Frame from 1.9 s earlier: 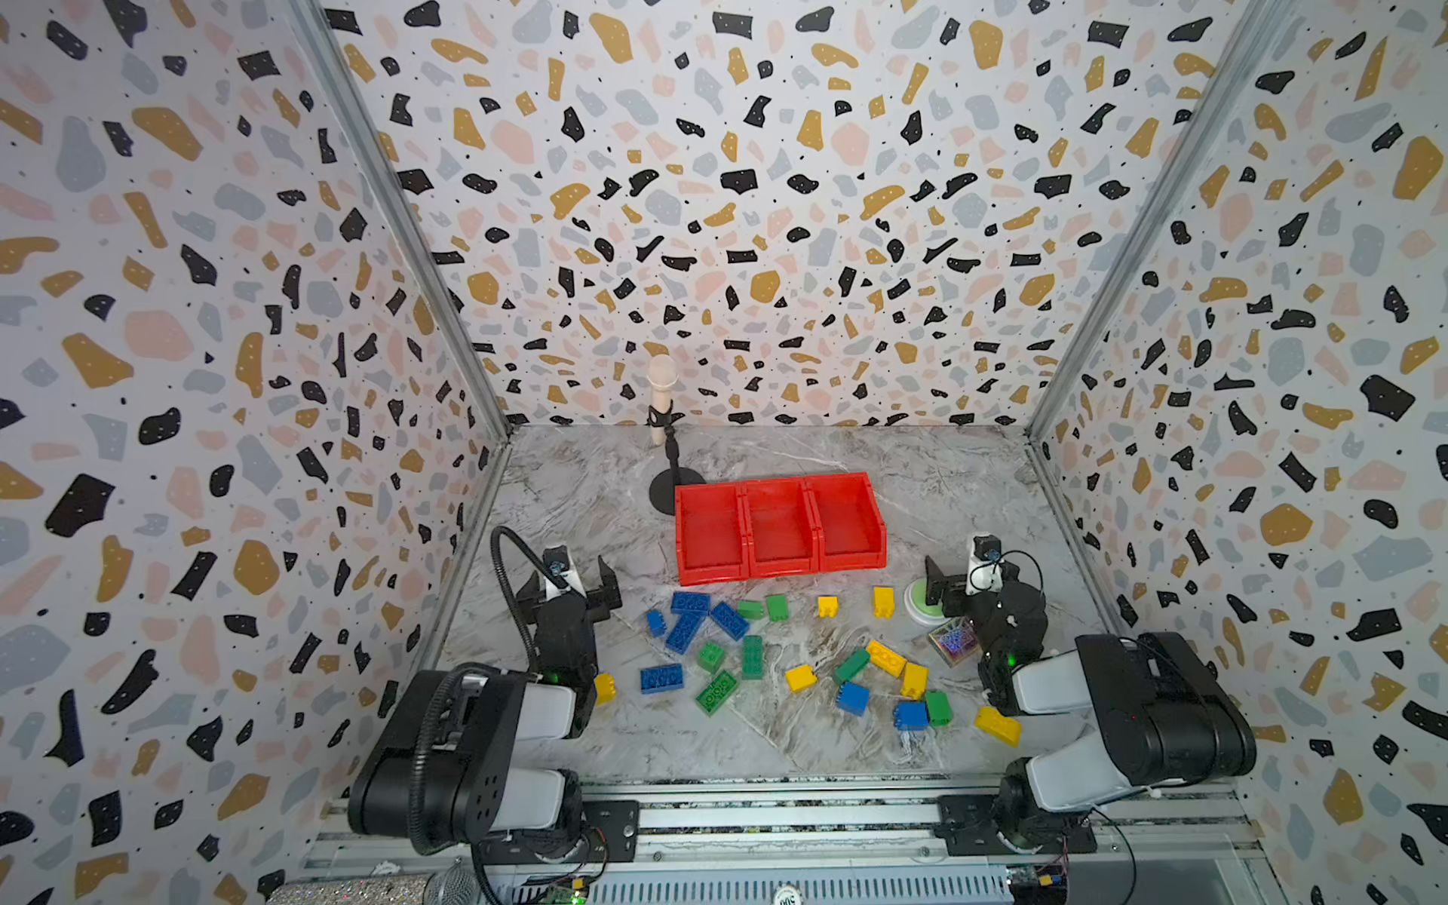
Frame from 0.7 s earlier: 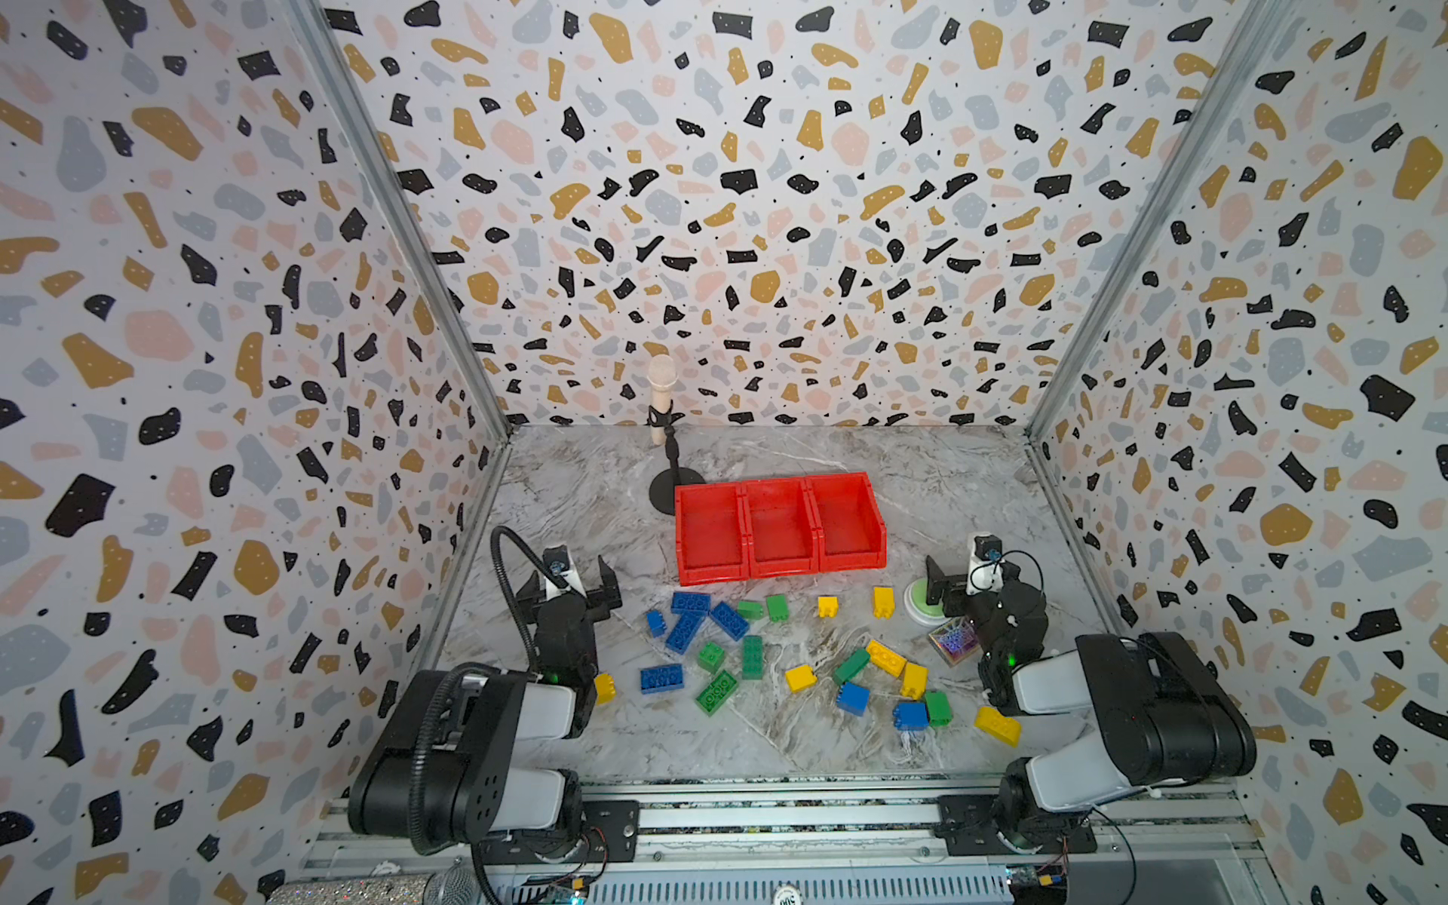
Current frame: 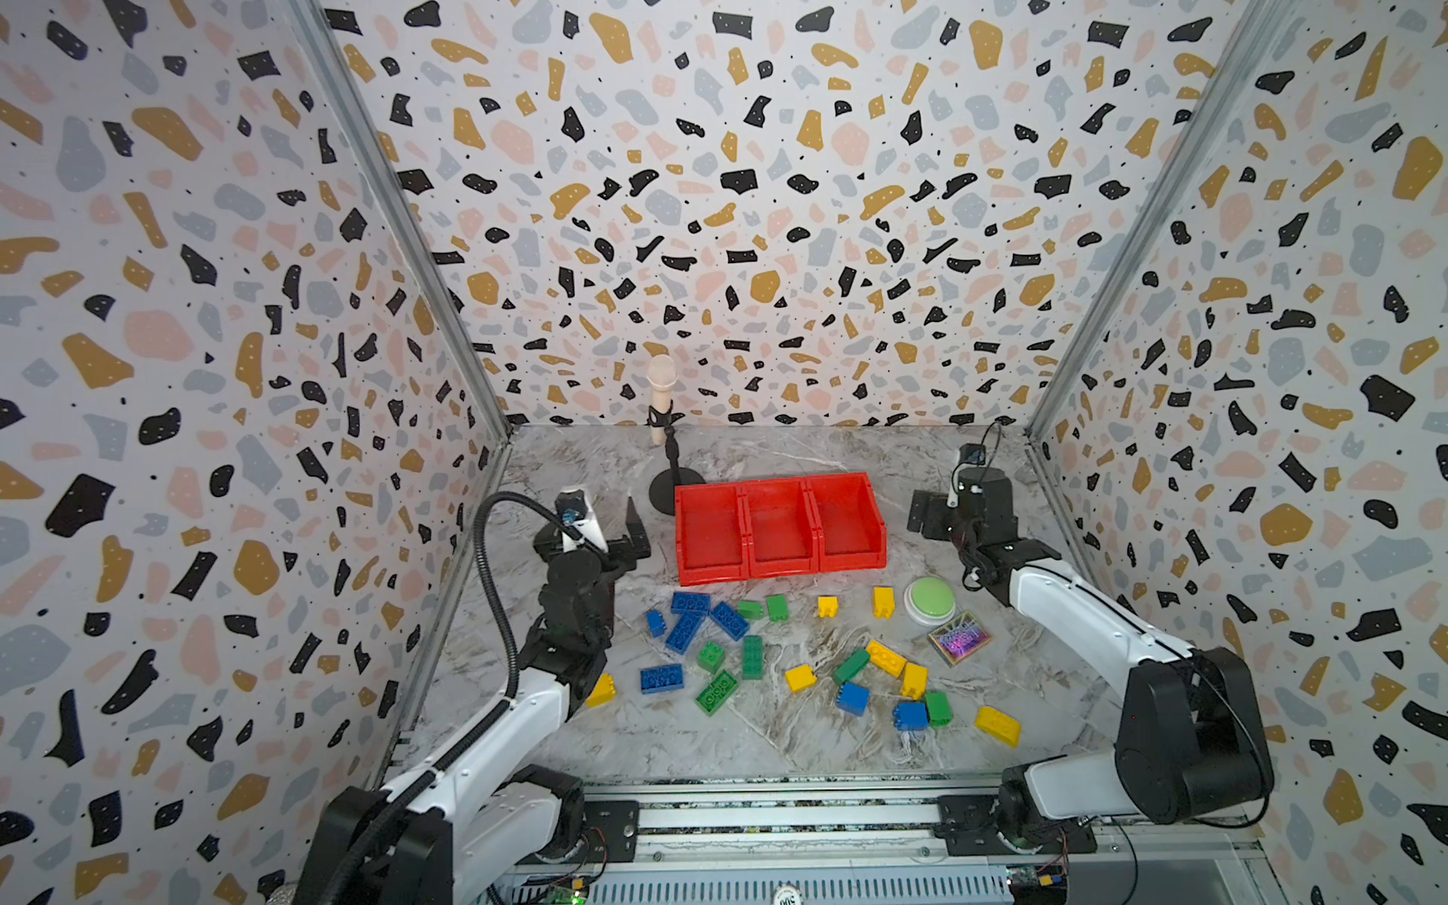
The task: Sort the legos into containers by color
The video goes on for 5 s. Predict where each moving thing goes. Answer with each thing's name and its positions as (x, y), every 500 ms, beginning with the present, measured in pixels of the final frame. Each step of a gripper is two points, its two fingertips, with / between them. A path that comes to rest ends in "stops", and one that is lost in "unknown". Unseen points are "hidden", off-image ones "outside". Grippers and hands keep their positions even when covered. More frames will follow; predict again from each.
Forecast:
curved yellow lego: (882, 602) (882, 602) hidden hidden hidden hidden hidden hidden hidden (846, 534) hidden
small yellow lego: (828, 606) (828, 606) (828, 606) (828, 606) (828, 606) (828, 606) (828, 606) hidden hidden hidden (830, 520)
robot's left gripper: (567, 511)/(632, 502) (677, 523)/(741, 533) (697, 525)/(759, 538) (698, 519)/(761, 530) (689, 519)/(754, 530) (685, 527)/(749, 535) (678, 577)/(740, 584) (647, 604)/(709, 602) (668, 594)/(732, 597) (730, 552)/(794, 565) (710, 549)/(776, 558)
robot's right gripper: (918, 494)/(971, 501) (871, 568)/(904, 569) (874, 596)/(897, 598) (861, 567)/(878, 568) (834, 513)/(849, 513) (834, 511)/(867, 511) (809, 591)/(842, 592) (816, 606)/(838, 608) (827, 576)/(844, 577) (833, 506)/(853, 508) (827, 520)/(858, 521)

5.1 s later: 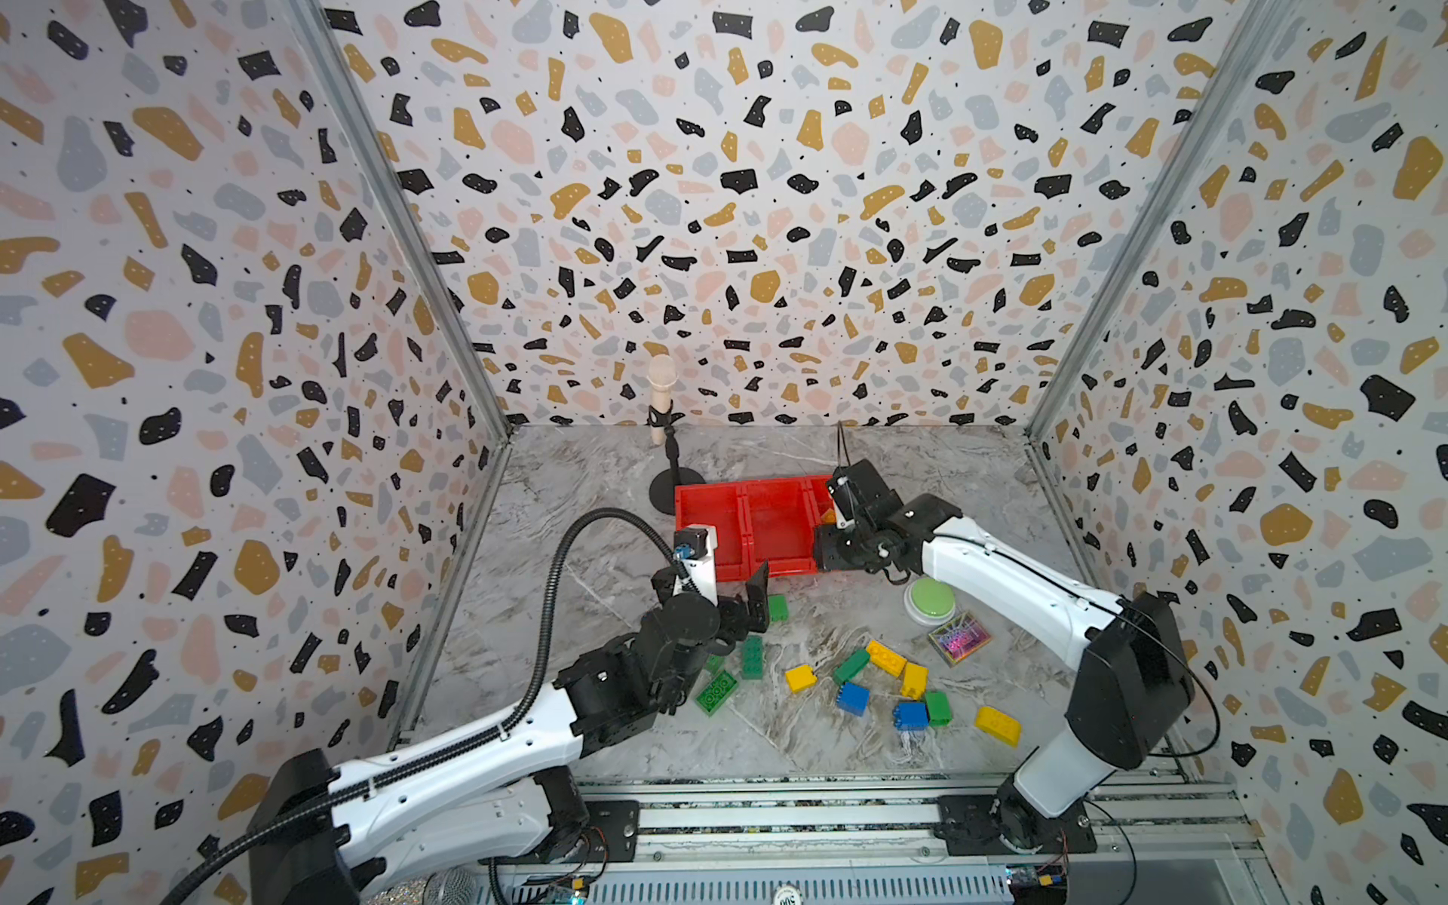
square yellow lego: (801, 676) hidden hidden hidden hidden (835, 518) hidden hidden (835, 518) stops
robot's left gripper: (701, 559)/(766, 567) (667, 623)/(729, 635) (649, 634)/(711, 639) (643, 633)/(705, 635) (672, 602)/(738, 605) (640, 580)/(704, 570) (576, 654)/(637, 626) (566, 712)/(622, 675) (570, 707)/(613, 678) (589, 683)/(614, 669) (710, 544)/(736, 537)
robot's right gripper: (814, 551)/(846, 550) (781, 672)/(815, 664) (783, 686)/(817, 678) (789, 671)/(812, 666) (837, 518)/(859, 519) (824, 505)/(854, 505) (806, 508)/(852, 507) (833, 556)/(883, 555) (864, 561)/(916, 564) (884, 568)/(938, 573) (908, 567)/(963, 576)

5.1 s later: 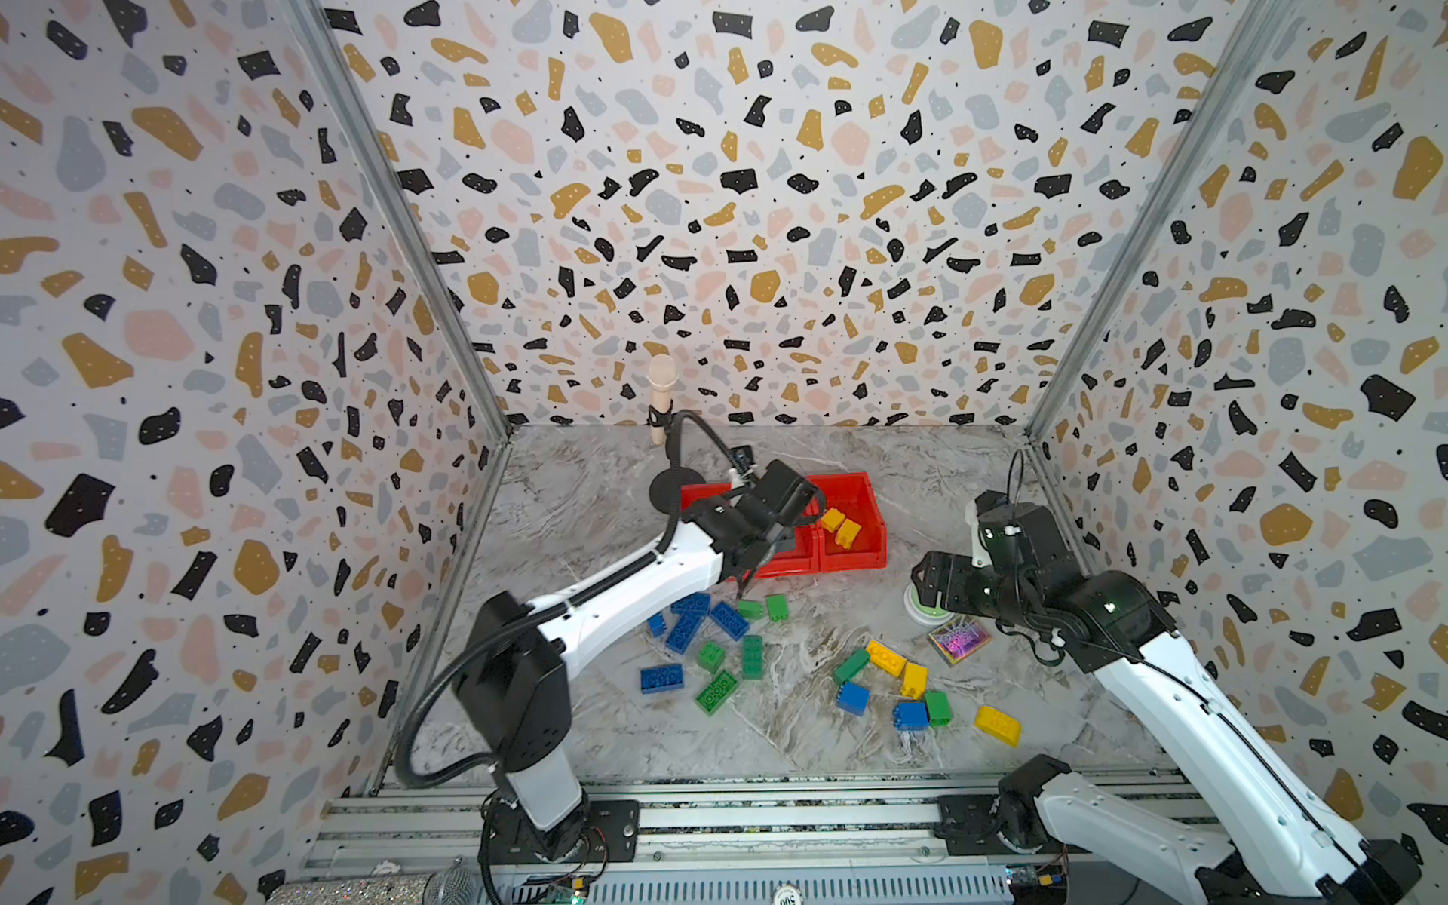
long yellow lego: (885, 656) (885, 656) (885, 656) (885, 656) (885, 657) (886, 657) (880, 640) (851, 523) (842, 509) stops
robot's left gripper: (747, 524)/(774, 519) (836, 498)/(861, 499) (815, 484)/(869, 484) (720, 528)/(781, 528) (644, 586)/(705, 579) (635, 592)/(697, 584) (646, 588)/(709, 583) (704, 549)/(765, 550) (741, 526)/(801, 541) (784, 592)/(842, 623) (781, 606)/(843, 635)
robot's right gripper: (915, 572)/(969, 582) (941, 596)/(997, 613) (931, 612)/(983, 628) (899, 639)/(937, 643) (878, 648)/(916, 642) (867, 662)/(903, 653) (866, 630)/(883, 626) (840, 508)/(857, 506) (837, 508)/(868, 507) (883, 639)/(921, 643) (891, 664)/(927, 674)

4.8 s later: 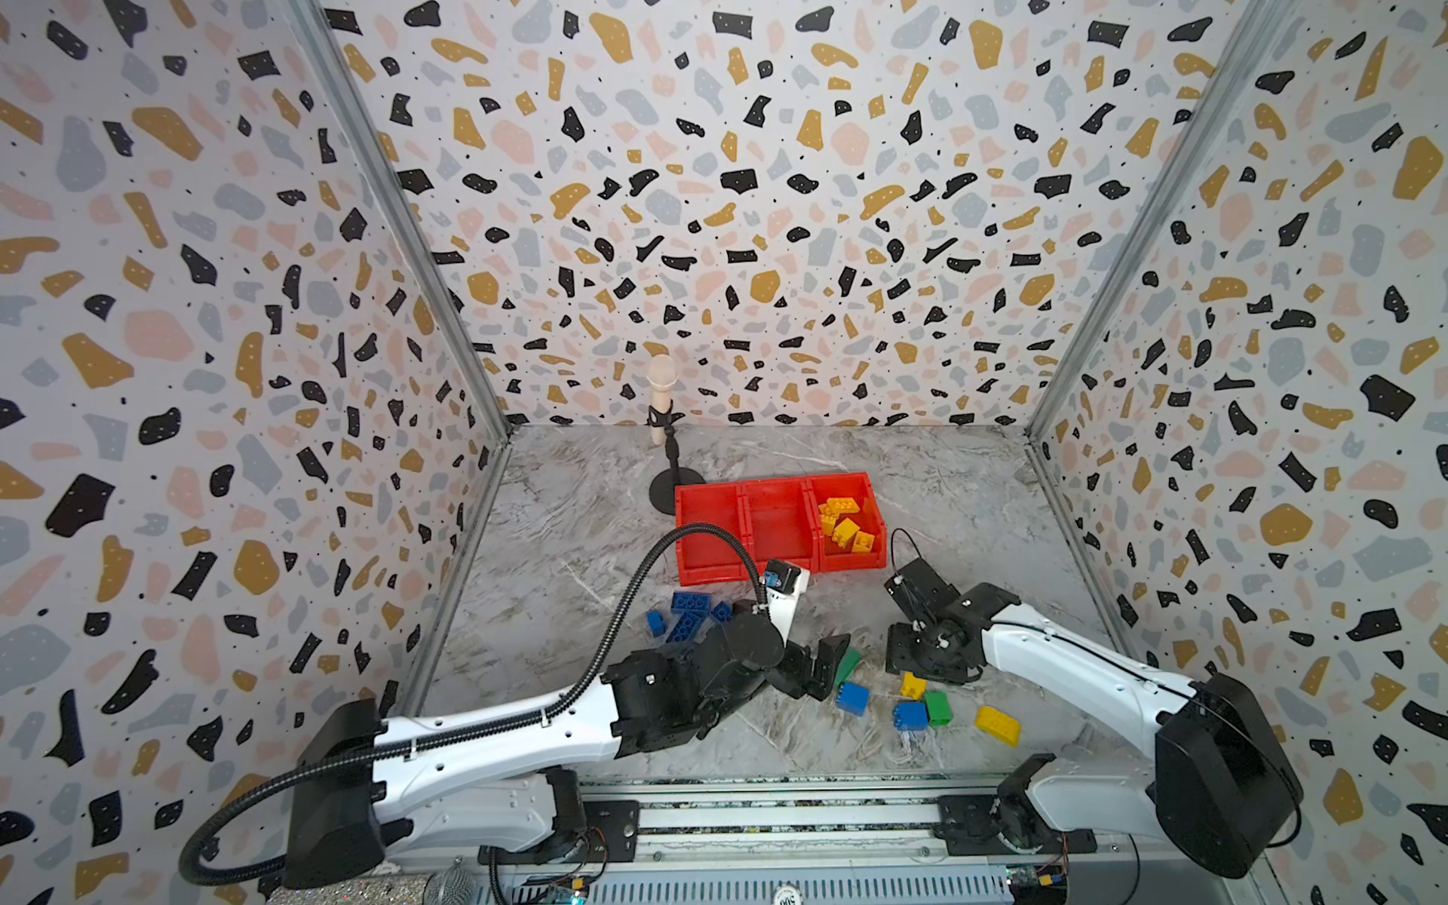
yellow lego brick: (914, 681) (905, 681) (875, 587) (848, 505) hidden (853, 498) stops
robot's left gripper: (786, 607)/(847, 637) (782, 608)/(844, 637) (767, 562)/(827, 586) (751, 534)/(809, 557) (824, 580)/(878, 611) (847, 604)/(903, 639) (774, 555)/(828, 572) (764, 550)/(818, 565) (756, 554)/(809, 568) (758, 556)/(811, 570) (745, 568)/(798, 580)
robot's right gripper: (892, 658)/(930, 667) (895, 665)/(914, 671) (862, 527)/(879, 532) (840, 492)/(872, 499) (942, 599)/(991, 623) (963, 671)/(1009, 724) (966, 673)/(991, 733) (992, 680)/(1008, 730) (994, 684)/(1004, 714) (990, 680)/(1006, 711) (977, 684)/(996, 712)

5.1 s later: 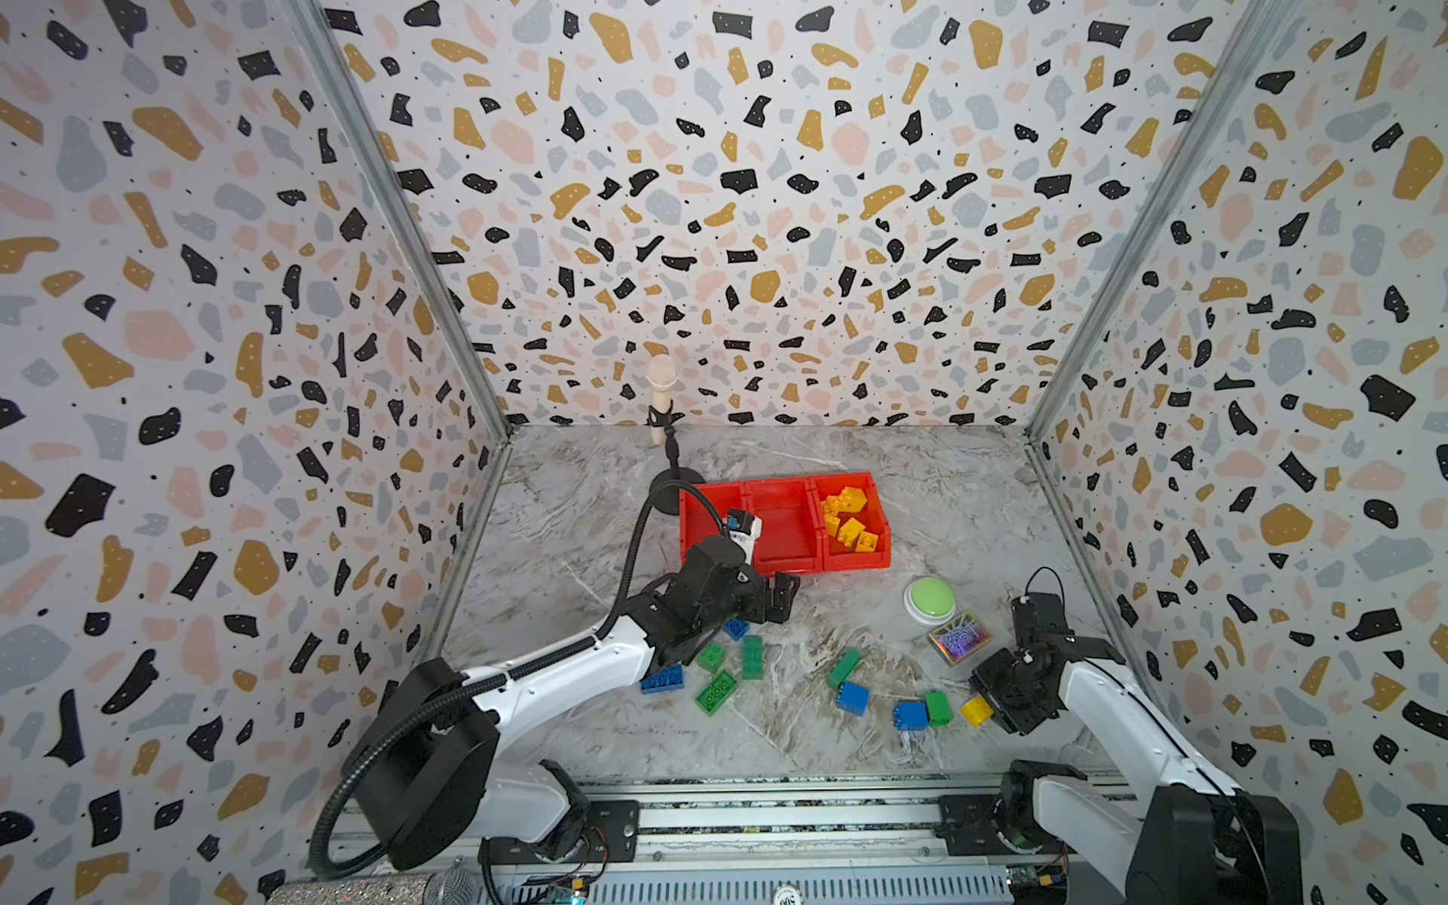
long yellow lego: (982, 706) (977, 640) (882, 509) (858, 502) (844, 513) stops
robot's left gripper: (743, 570)/(797, 581) (740, 568)/(794, 580) (735, 548)/(791, 564) (690, 542)/(749, 552) (696, 564)/(753, 567) (736, 599)/(793, 600) (724, 600)/(774, 604) (732, 596)/(765, 601) (738, 601)/(762, 605) (759, 560)/(784, 563) (772, 500)/(797, 502)
robot's right gripper: (977, 687)/(993, 710) (976, 621)/(988, 637) (881, 490)/(893, 502) (837, 471)/(861, 490) (847, 469)/(887, 488) (861, 533)/(909, 547) (871, 536)/(920, 550) (875, 539)/(925, 555) (878, 543)/(929, 560) (882, 542)/(933, 559) (895, 545)/(947, 564)

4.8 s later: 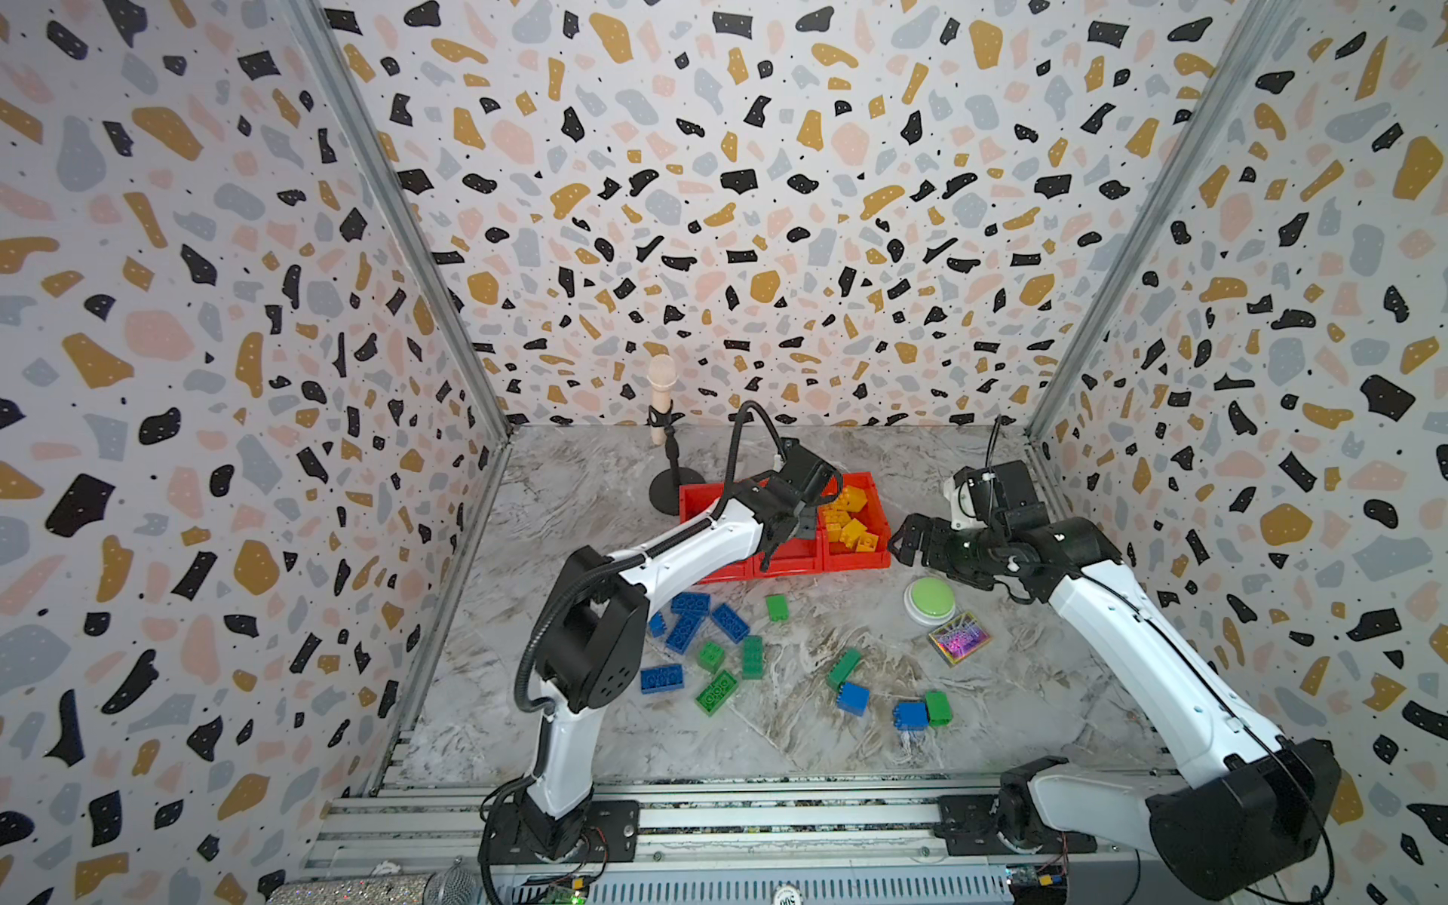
small green lego: (776, 606) (776, 606) (776, 606) (776, 606) hidden hidden (778, 527) stops
robot's left gripper: (775, 509)/(800, 511) (760, 496)/(810, 500) (649, 545)/(712, 537) (594, 632)/(654, 608) (592, 639)/(651, 613) (619, 633)/(677, 616) (656, 632)/(711, 626) (678, 631)/(726, 638) (696, 642)/(732, 652) (704, 653)/(725, 659) (725, 608)/(745, 612)
robot's right gripper: (890, 543)/(941, 561) (889, 554)/(939, 571) (804, 610)/(842, 611) (772, 607)/(805, 605) (765, 601)/(781, 600) (773, 542)/(789, 541) (770, 503)/(792, 502) (775, 500)/(813, 497) (835, 513)/(876, 515) (880, 517)/(923, 523) (889, 516)/(932, 523)

